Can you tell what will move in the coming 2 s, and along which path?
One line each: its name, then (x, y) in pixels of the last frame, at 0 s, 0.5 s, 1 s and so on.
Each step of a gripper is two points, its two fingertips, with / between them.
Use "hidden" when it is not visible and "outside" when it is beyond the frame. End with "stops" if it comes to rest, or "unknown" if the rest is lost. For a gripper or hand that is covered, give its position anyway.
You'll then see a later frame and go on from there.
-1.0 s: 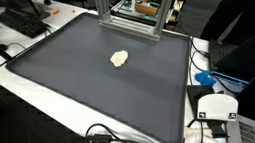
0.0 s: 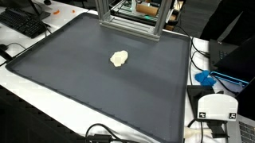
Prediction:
gripper: outside outside outside (116, 3)/(139, 7) (116, 5)/(138, 10)

